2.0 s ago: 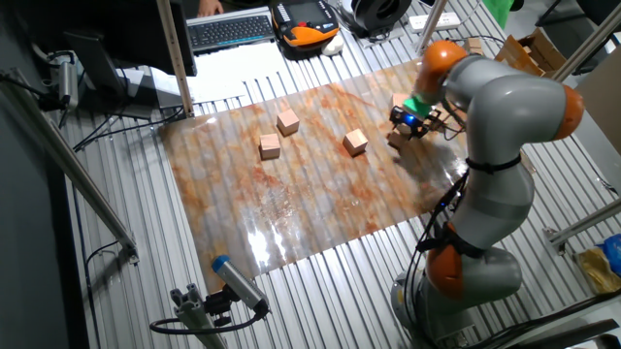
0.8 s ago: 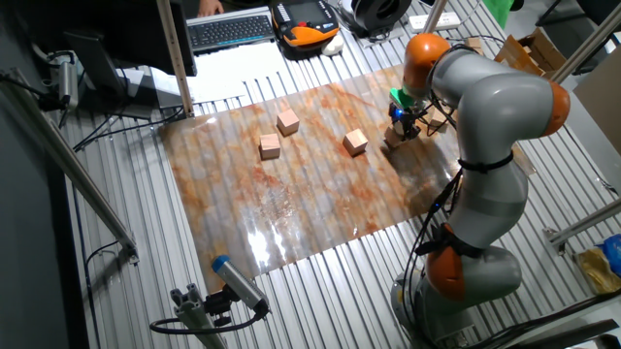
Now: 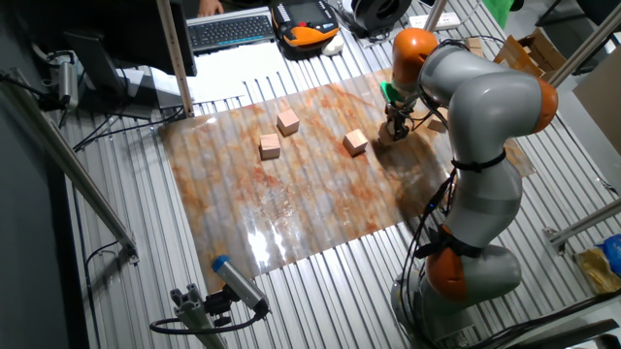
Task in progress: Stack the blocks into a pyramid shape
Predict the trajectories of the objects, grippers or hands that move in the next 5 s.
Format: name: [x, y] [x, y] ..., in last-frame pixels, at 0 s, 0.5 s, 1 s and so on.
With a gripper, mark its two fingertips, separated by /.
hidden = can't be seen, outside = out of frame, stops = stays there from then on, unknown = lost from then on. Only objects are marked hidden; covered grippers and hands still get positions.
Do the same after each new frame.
wooden cube: [389, 133] [385, 133] [383, 133] [381, 133] [379, 132] [376, 132] [374, 133] stops
gripper: [388, 126]/[393, 138] [383, 127]/[389, 138] [380, 127]/[386, 139] [379, 127]/[385, 139] [377, 126]/[383, 138] [375, 125]/[381, 137] [372, 126]/[377, 138] stops

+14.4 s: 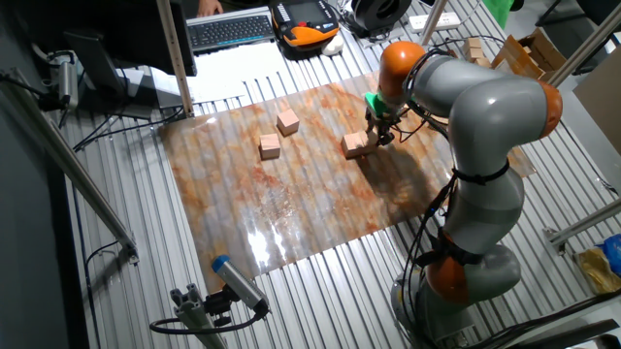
gripper: [368, 129]/[377, 143] [372, 131]/[377, 138] [386, 128]/[386, 128] [388, 128]/[388, 128] [389, 128]/[389, 128] [393, 122]/[393, 122] [395, 117]/[395, 117] [395, 112]/[395, 112] stops

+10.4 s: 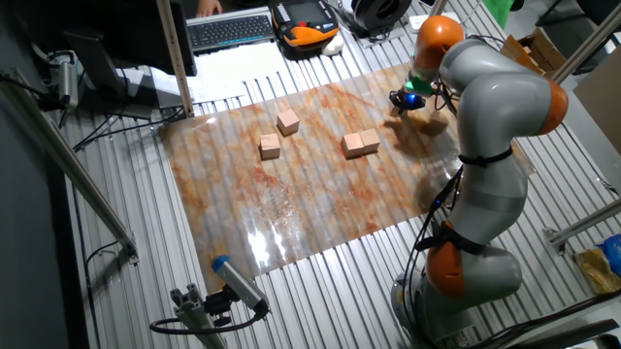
gripper: [398, 111]/[398, 111] [399, 107]/[399, 107] [399, 100]/[399, 100] [399, 97]/[399, 97] [400, 94]/[400, 94] [398, 93]/[401, 93] [395, 92]/[404, 94] [392, 91]/[407, 94] stops

